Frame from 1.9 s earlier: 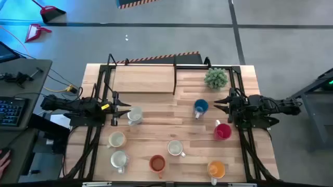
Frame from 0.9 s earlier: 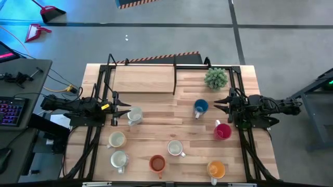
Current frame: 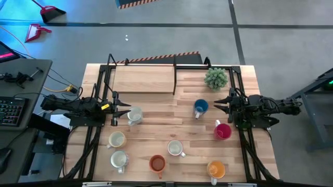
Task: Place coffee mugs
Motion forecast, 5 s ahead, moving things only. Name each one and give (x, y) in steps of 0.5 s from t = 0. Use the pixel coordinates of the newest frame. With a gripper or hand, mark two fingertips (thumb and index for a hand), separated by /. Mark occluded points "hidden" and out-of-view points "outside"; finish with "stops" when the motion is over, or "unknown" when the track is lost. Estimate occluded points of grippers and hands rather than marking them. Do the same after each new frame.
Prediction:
robot's left gripper: (131, 107)/(131, 111) (131, 107)/(131, 111) (131, 107)/(131, 111) (131, 107)/(131, 111) (131, 107)/(131, 111) (130, 101)/(130, 105) (126, 98)/(126, 102) (123, 98)/(122, 101) (134, 101)/(134, 105) (140, 99)/(140, 104) (140, 99)/(140, 104)
robot's right gripper: (214, 105)/(214, 102) (214, 105)/(214, 102) (214, 104)/(214, 101) (214, 101)/(214, 99) (214, 102)/(214, 100) (214, 102)/(214, 100) (214, 102)/(214, 100) (213, 101)/(213, 99) (212, 101)/(213, 98) (205, 107)/(206, 103) (202, 110)/(204, 105)

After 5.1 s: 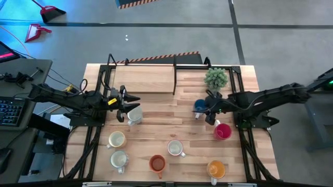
blue mug: (201, 108) (201, 108) (201, 108) (201, 108) (199, 106) (194, 101) (188, 89) (170, 81) hidden hidden hidden
hand on the right: outside outside outside outside outside outside (290, 137)/(292, 143) (267, 87)/(268, 93) outside outside outside
robot's left gripper: (140, 99)/(140, 104) (140, 99)/(140, 104) (140, 99)/(140, 104) (140, 99)/(140, 104) (140, 99)/(140, 104) (140, 99)/(140, 104) (140, 100)/(140, 104) (141, 101)/(141, 106) (141, 108)/(140, 113) stops
robot's right gripper: (201, 111)/(203, 107) (198, 115)/(200, 110) (197, 113)/(198, 108) (195, 112)/(197, 107) (193, 112)/(194, 110) (192, 106)/(192, 106) (189, 92)/(189, 92) (166, 86)/(166, 86) (161, 88)/(161, 88) (160, 85)/(160, 85) (161, 83)/(161, 83)

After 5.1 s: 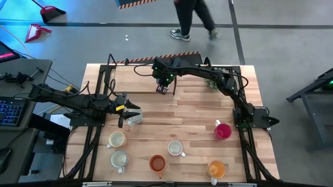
robot's right gripper: (161, 85)/(161, 85) (161, 87)/(161, 87) (162, 88)/(162, 88) (161, 88)/(161, 87) (160, 87)/(161, 85) (159, 88)/(160, 86) (159, 80)/(160, 78) (170, 91)/(171, 89) (174, 115)/(175, 112) (177, 136)/(178, 133) (179, 119)/(181, 117)

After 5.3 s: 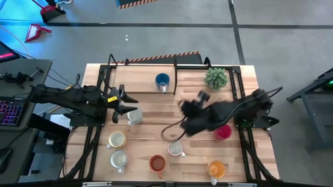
white mug: (135, 116) (135, 116) (135, 116) (135, 116) (135, 116) (135, 116) (135, 116) (135, 116) (136, 116) (138, 114) (138, 105)
robot's left gripper: (139, 102)/(138, 108) (141, 102)/(141, 108) (147, 100)/(147, 105) (150, 100)/(151, 106) (142, 104)/(144, 109) (135, 106)/(137, 111) (130, 107)/(133, 111) (132, 110)/(135, 114) (134, 110)/(136, 114) (137, 108)/(137, 108) (138, 103)/(138, 103)
robot's right gripper: (186, 104)/(188, 102) (198, 103)/(198, 100) (198, 112)/(198, 110) (198, 112)/(198, 110) (199, 112)/(200, 110) stops

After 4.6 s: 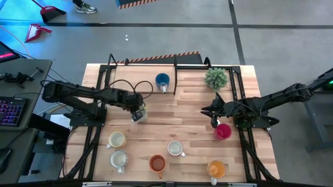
white mug: (139, 114) (137, 103) (133, 92) (128, 85) (125, 83) stops
robot's left gripper: (138, 108)/(138, 108) (135, 99)/(135, 99) (129, 84)/(129, 84) (122, 79)/(123, 80) (116, 78)/(117, 78) stops

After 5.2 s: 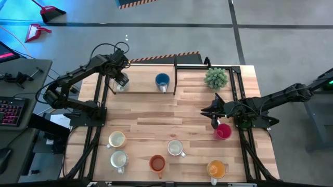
robot's left gripper: (116, 75)/(119, 78) (117, 70)/(120, 73) (122, 77)/(125, 80) (123, 80)/(127, 83) (124, 81)/(127, 84) (124, 81)/(128, 84) (124, 81)/(127, 83) (125, 82)/(125, 83) (123, 83)/(123, 83) (122, 83)/(123, 84) (120, 81)/(123, 84)

